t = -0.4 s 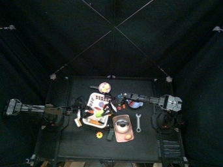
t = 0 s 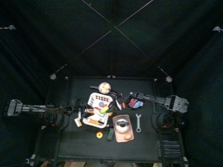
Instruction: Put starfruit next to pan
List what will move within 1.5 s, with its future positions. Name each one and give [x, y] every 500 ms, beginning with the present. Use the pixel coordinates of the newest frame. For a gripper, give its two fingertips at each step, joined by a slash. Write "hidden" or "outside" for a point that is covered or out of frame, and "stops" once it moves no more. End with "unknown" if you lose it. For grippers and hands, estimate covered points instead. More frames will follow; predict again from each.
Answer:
green toy starfruit: [104, 110] [113, 93] [114, 93] [115, 93]
left gripper: [94, 108]/[94, 114] [94, 101]/[95, 107] stops
right gripper: [105, 112]/[107, 107] [113, 95]/[116, 91] stops

